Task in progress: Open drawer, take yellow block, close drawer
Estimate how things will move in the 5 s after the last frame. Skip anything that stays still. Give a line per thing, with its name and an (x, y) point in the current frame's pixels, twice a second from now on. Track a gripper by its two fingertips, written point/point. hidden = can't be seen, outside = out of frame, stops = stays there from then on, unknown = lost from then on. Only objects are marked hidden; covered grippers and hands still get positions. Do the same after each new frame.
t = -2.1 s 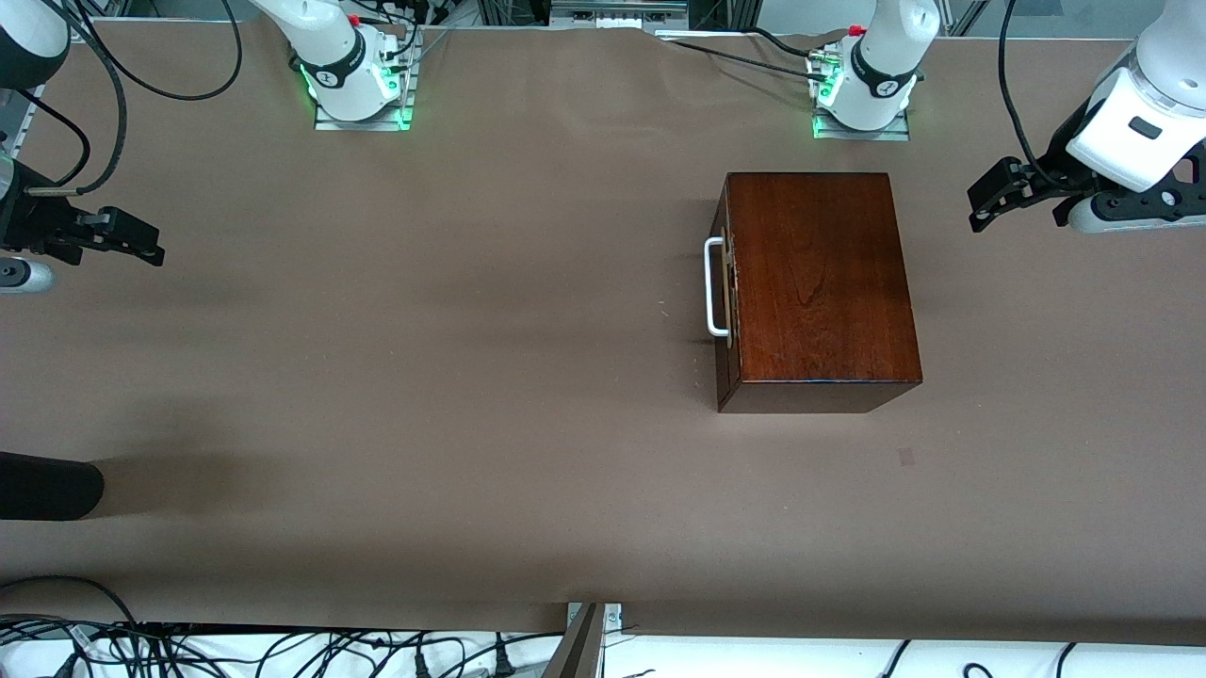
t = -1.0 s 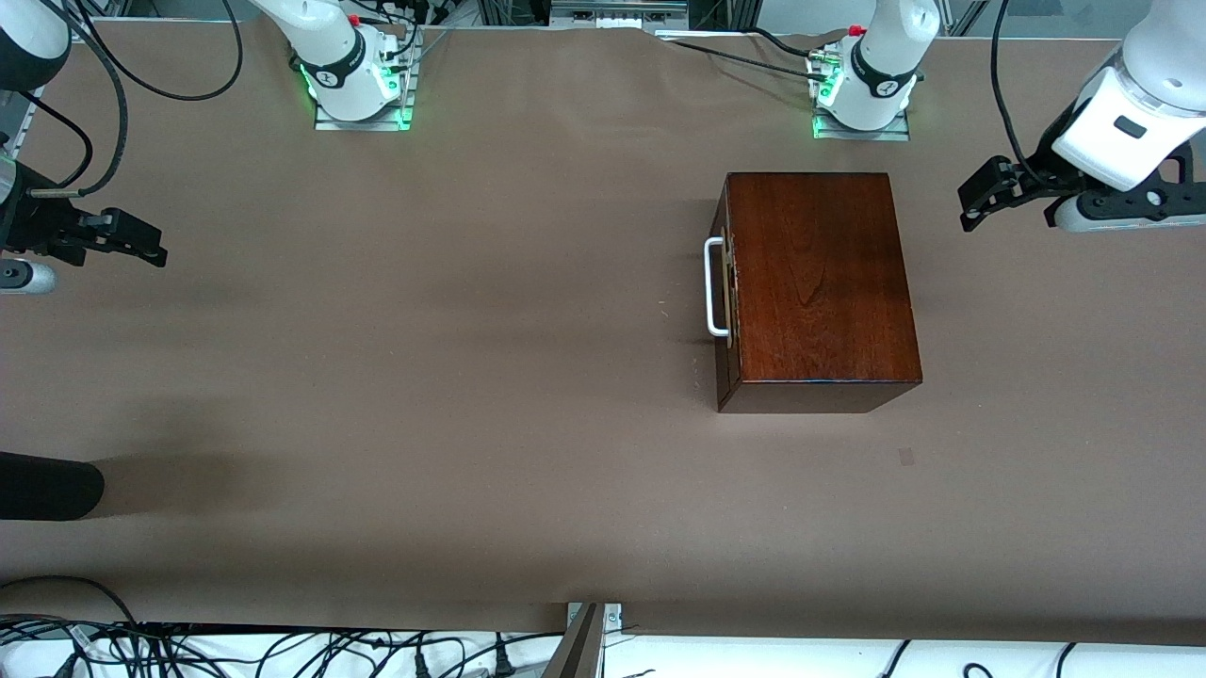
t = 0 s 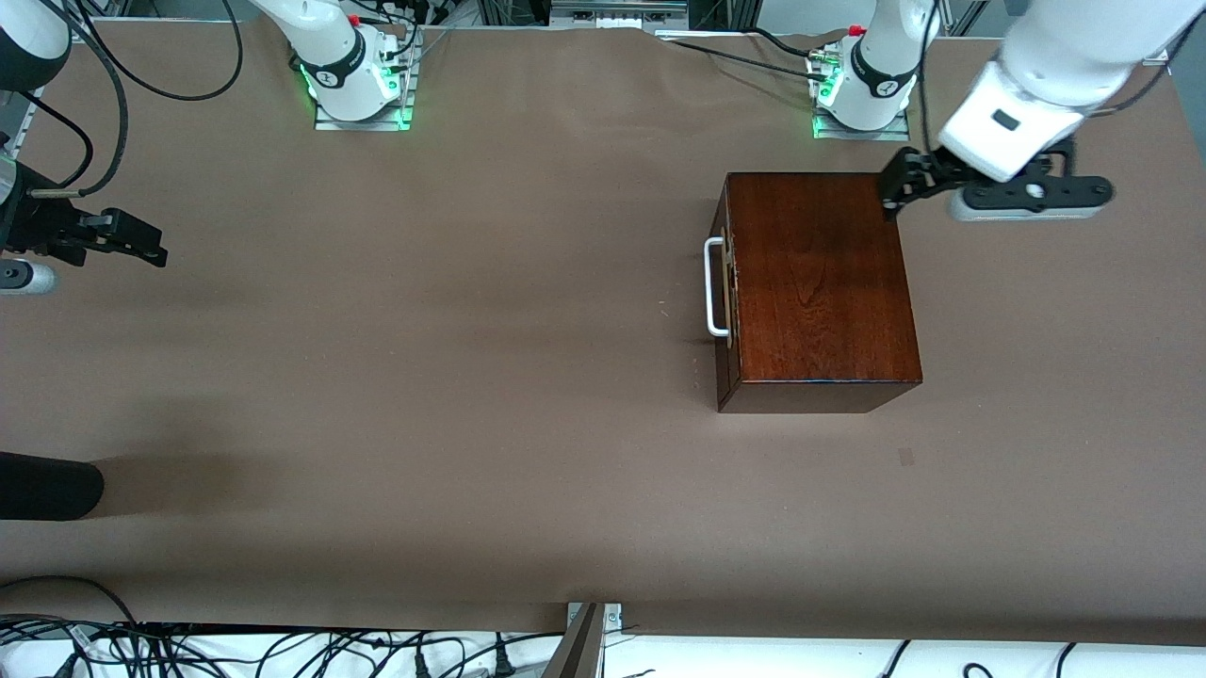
wooden drawer with white handle: (808, 290) (808, 290) (808, 290) (808, 290) (808, 290) (808, 290) (808, 290) (807, 290) (796, 290) (785, 290) (764, 290)
robot's left gripper: (892, 213)/(970, 210) (762, 214)/(834, 211) (689, 249)/(752, 253) (661, 260)/(719, 261) (649, 273)/(703, 271) (661, 287)/(715, 286) (660, 295)/(713, 293) (660, 301)/(713, 299) (654, 296)/(706, 293) (638, 294)/(690, 291) (610, 286)/(662, 283)

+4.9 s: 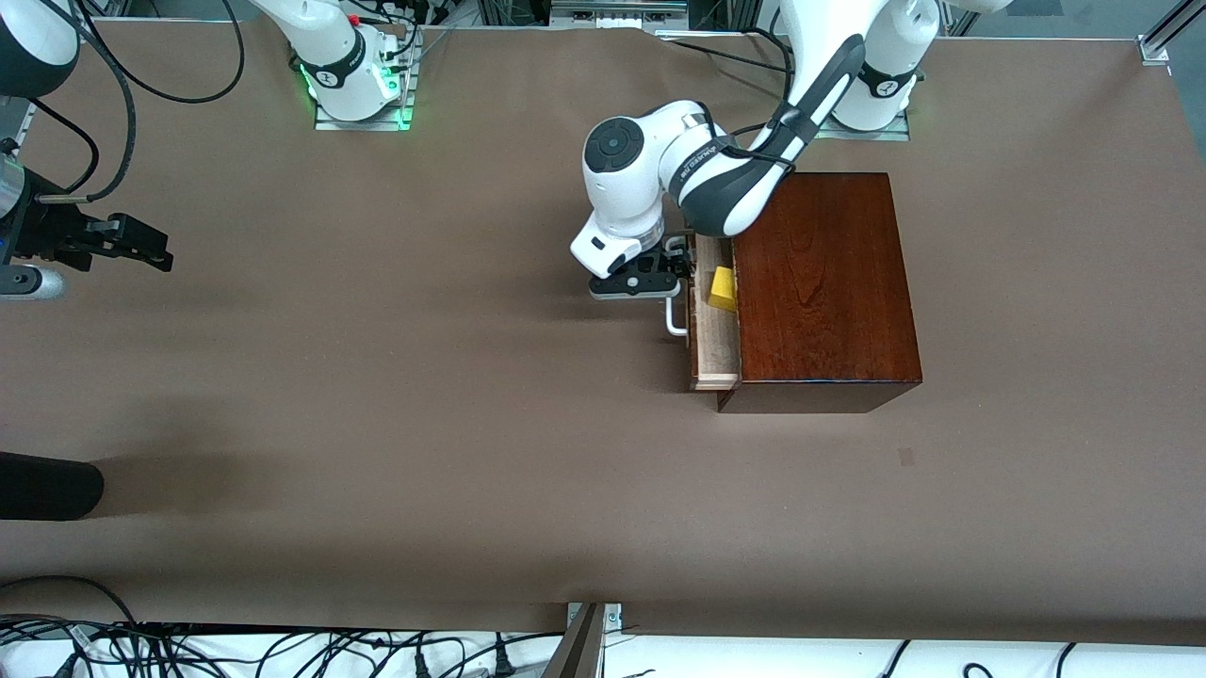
wooden drawer with white handle: (769, 290) (751, 290) (744, 290) (728, 290) (719, 290) stops
yellow block: (726, 288) (710, 288) (704, 288) (686, 287) (676, 286) stops
robot's left gripper: (618, 288)/(670, 285) (600, 287)/(652, 284) (595, 289)/(647, 284) (578, 287)/(629, 282) (568, 286)/(620, 281) (564, 278)/(617, 273) (571, 254)/(626, 246) (640, 235)/(704, 223) (793, 224)/(867, 208) (892, 226)/(971, 215) (969, 233)/(1046, 230)
robot's right gripper: (92, 264)/(166, 265) (88, 264)/(163, 265) (88, 265)/(163, 265) (89, 265)/(163, 266) (89, 267)/(164, 267) (92, 267)/(167, 267) (180, 266)/(253, 260) (246, 258)/(315, 246) (353, 247)/(420, 226) (490, 227)/(552, 198) (588, 217)/(639, 177)

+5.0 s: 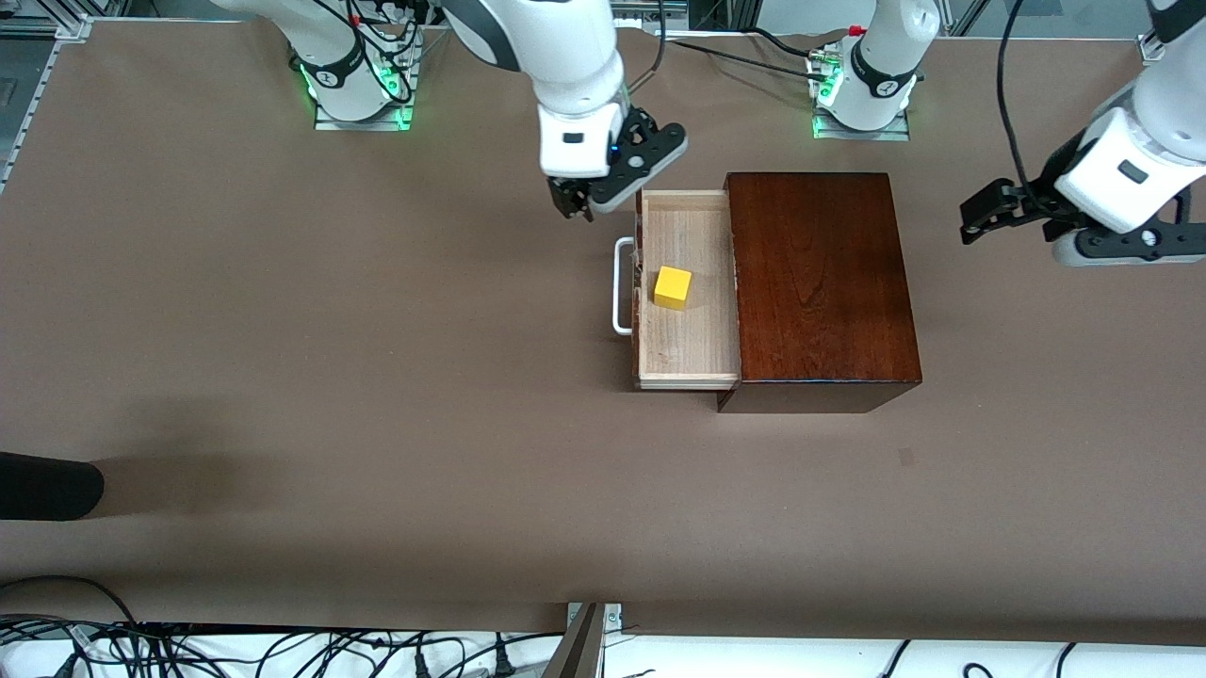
yellow block: (671, 286) (671, 286) (671, 286) (671, 286) (671, 286) (671, 286) (671, 289) (671, 291) (671, 284) (641, 298) (539, 325)
robot's left gripper: (970, 233)/(1048, 230) (981, 230)/(1058, 228) (1019, 240)/(1095, 233) (1020, 257)/(1093, 250) (1026, 270)/(1097, 261) (1027, 272)/(1099, 264) (1026, 273)/(1098, 265) (1025, 276)/(1096, 267) (1035, 280)/(1108, 271) (1032, 279)/(1108, 276) (979, 274)/(1054, 276)
robot's right gripper: (590, 217)/(641, 177) (619, 243)/(653, 195) (653, 276)/(677, 225) (654, 303)/(672, 255) (655, 315)/(672, 268) (664, 319)/(679, 272) (666, 317)/(676, 289) (666, 317)/(675, 291) (667, 301)/(676, 274) (642, 301)/(655, 272) (520, 346)/(546, 320)

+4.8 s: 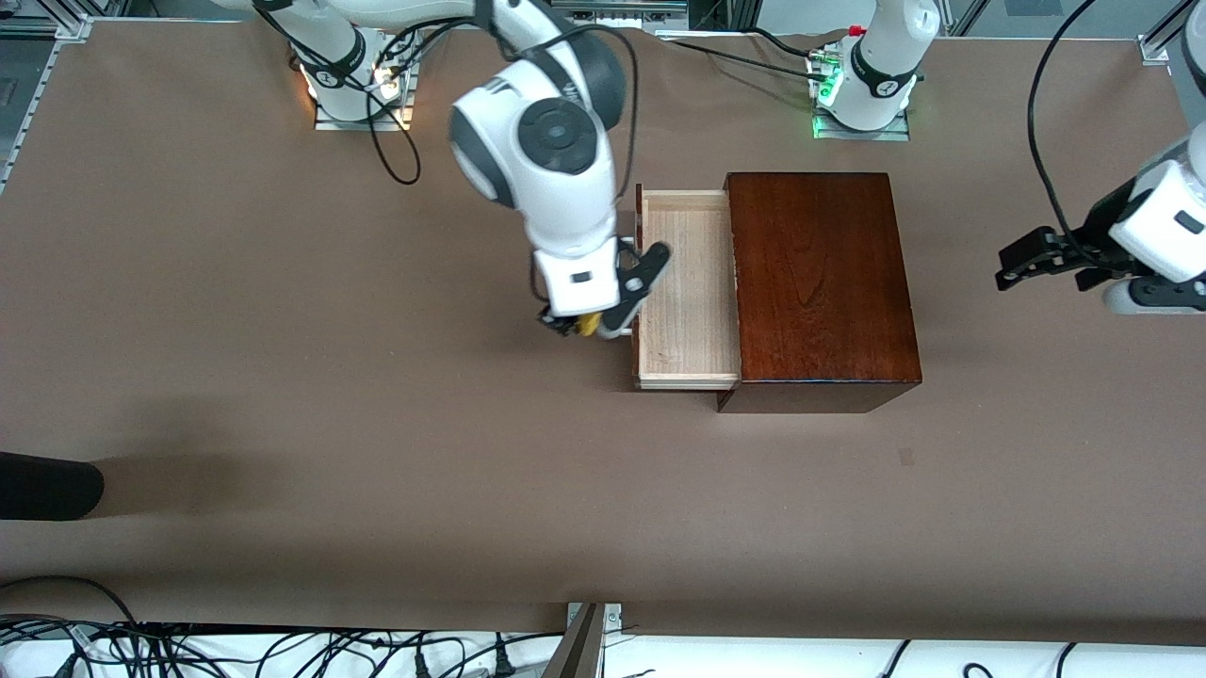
yellow block: (586, 318) (474, 335) (375, 344) (307, 345) (279, 344) (278, 338) (277, 332) (281, 335) stops
robot's left gripper: (1005, 280)/(1080, 280) (910, 264)/(985, 264) (787, 255)/(858, 247) (698, 241)/(763, 222) (613, 251)/(668, 222) (561, 263)/(590, 240) (593, 280)/(593, 280) (595, 289)/(595, 288) (589, 296)/(589, 296) (601, 301)/(602, 301) (624, 305)/(624, 304)
robot's right gripper: (573, 329)/(595, 301) (457, 362)/(489, 339) (362, 367)/(396, 350) (298, 356)/(333, 345) (253, 349)/(288, 343) (258, 345)/(291, 342) (266, 334)/(296, 332) (273, 340)/(301, 338) stops

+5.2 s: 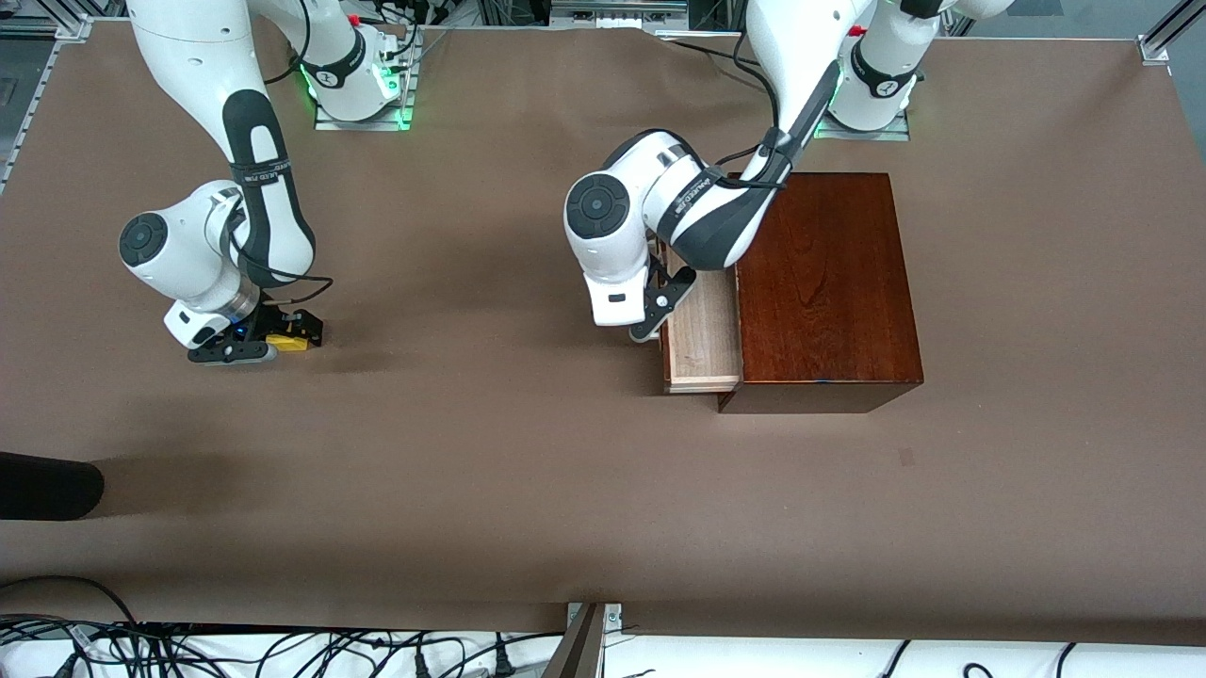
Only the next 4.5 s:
wooden drawer with white handle: (744, 290) (782, 290) (808, 290) stops
robot's left gripper: (630, 305)/(630, 305) (661, 309)/(661, 308) (700, 323)/(700, 322) (675, 309)/(693, 295) (718, 302)/(772, 270) (836, 274)/(904, 254) (927, 246)/(1002, 247) (965, 238)/(1041, 245) stops
robot's right gripper: (272, 344)/(316, 341) (280, 363)/(327, 354) (275, 371)/(325, 363) (273, 376)/(326, 367) (254, 368)/(313, 360) (172, 321)/(236, 316) (126, 250)/(196, 248) (89, 228)/(161, 231) stops

